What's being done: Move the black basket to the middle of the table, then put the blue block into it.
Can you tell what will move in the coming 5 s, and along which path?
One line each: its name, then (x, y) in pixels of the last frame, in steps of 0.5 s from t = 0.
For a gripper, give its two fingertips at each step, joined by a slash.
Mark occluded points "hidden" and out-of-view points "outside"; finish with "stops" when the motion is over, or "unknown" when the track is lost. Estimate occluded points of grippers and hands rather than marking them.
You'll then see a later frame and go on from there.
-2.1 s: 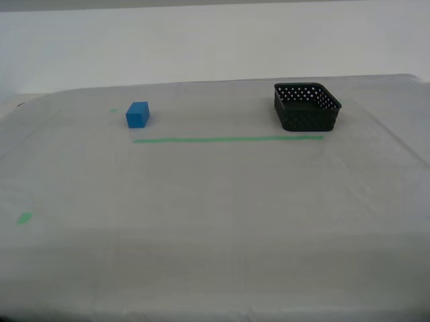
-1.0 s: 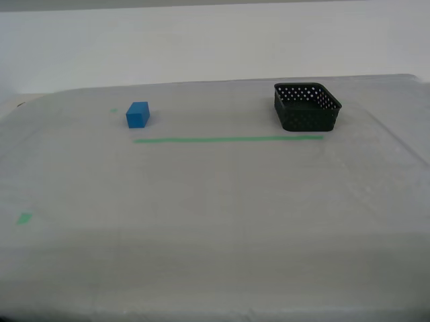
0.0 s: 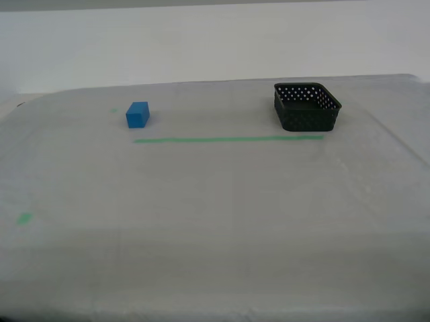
right gripper: outside outside outside outside outside outside (365, 18)/(367, 18) (361, 14)/(364, 15) (358, 16)/(363, 17) (351, 15)/(369, 16) (345, 14)/(375, 15)

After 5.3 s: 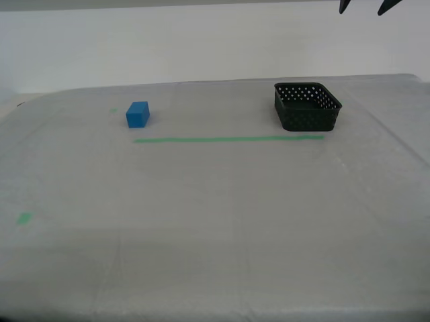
right gripper: (341, 13)/(379, 15) (331, 35)/(367, 37) (323, 55)/(358, 57) (318, 72)/(352, 73) (314, 88)/(347, 88) (314, 101)/(346, 101) (313, 105)/(345, 105) (313, 109)/(345, 109) (318, 110)/(340, 110) (324, 110)/(334, 110) (326, 110)/(330, 110)

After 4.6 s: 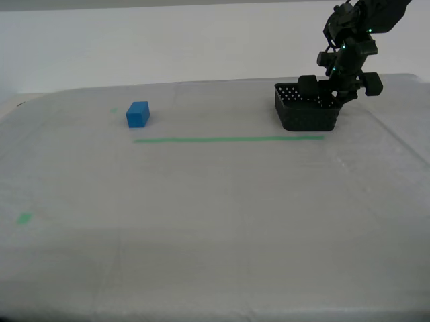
black perforated basket: (307, 107) (308, 107) (308, 90) (306, 74) (279, 68) (250, 84) (222, 105) (226, 128) (232, 130) (235, 134) (238, 136)
right gripper: (326, 110)/(332, 110) (327, 109)/(330, 109) (327, 91)/(331, 91) (327, 73)/(330, 73) (299, 66)/(302, 66) (275, 80)/(278, 81) (253, 99)/(257, 100) (257, 126)/(260, 127) (262, 127)/(266, 127) (265, 132)/(268, 132) (268, 133)/(271, 133)

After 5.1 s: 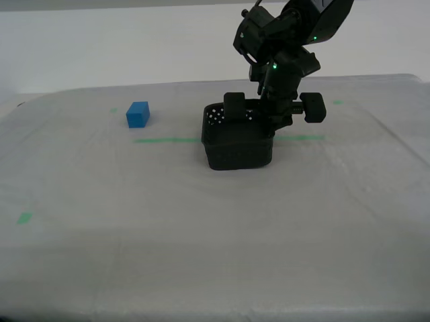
right gripper: (268, 133)/(271, 133) (264, 131)/(276, 131) (257, 116)/(286, 115) (265, 95)/(305, 95) (298, 82)/(339, 81) (330, 70)/(373, 67) (347, 78)/(391, 77) (347, 83)/(390, 82) stops

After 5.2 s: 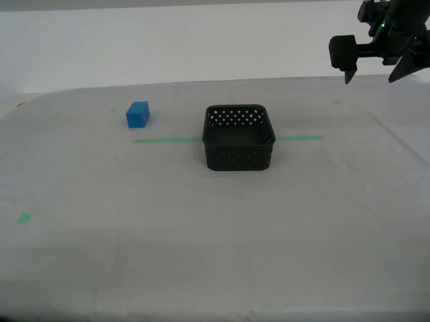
left gripper: outside outside outside outside (60, 16)/(64, 14) (86, 25)/(89, 23) (98, 28)/(103, 26) (97, 33)/(115, 30) (89, 32)/(126, 25) (88, 30)/(126, 24) (99, 44)/(136, 39)

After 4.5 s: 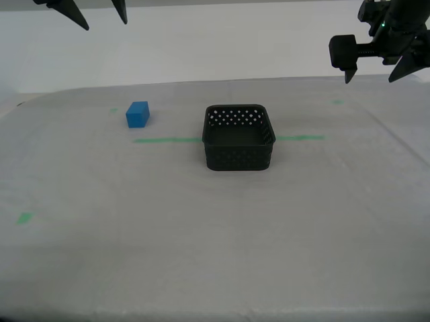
left gripper: (88, 30)/(126, 24) (99, 44)/(136, 39) (110, 60)/(146, 56) (122, 84)/(155, 80) (124, 99)/(156, 96) (124, 107)/(155, 105) (123, 109)/(155, 107) (125, 110)/(157, 110) (127, 113)/(159, 113) stops

